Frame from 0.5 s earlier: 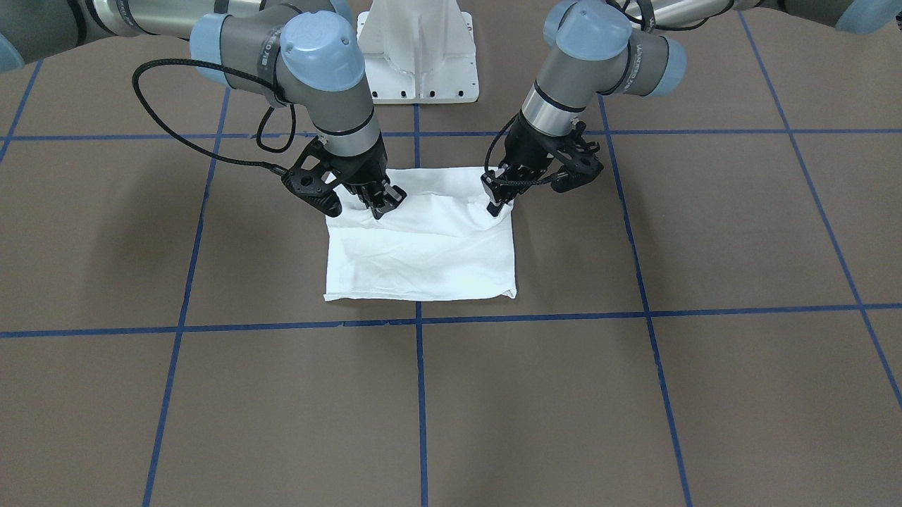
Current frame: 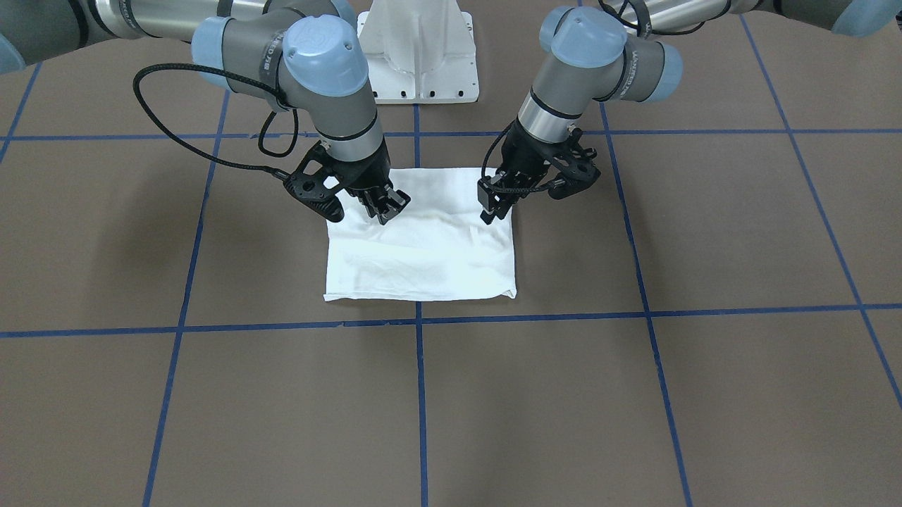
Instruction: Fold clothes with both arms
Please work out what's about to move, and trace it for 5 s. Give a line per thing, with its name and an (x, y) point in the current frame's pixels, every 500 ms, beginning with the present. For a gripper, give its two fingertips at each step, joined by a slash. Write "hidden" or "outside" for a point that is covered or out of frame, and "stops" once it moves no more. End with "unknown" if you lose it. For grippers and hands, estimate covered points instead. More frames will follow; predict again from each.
robot's left gripper: (494, 218)/(489, 220) (530, 222)/(496, 237) (583, 236)/(545, 250) (729, 252)/(682, 258) outside/(848, 237) outside outside outside outside outside outside
robot's right gripper: (383, 220)/(376, 216) (380, 237)/(344, 213) (358, 246)/(312, 224) (192, 286)/(130, 275) outside outside outside outside outside outside outside

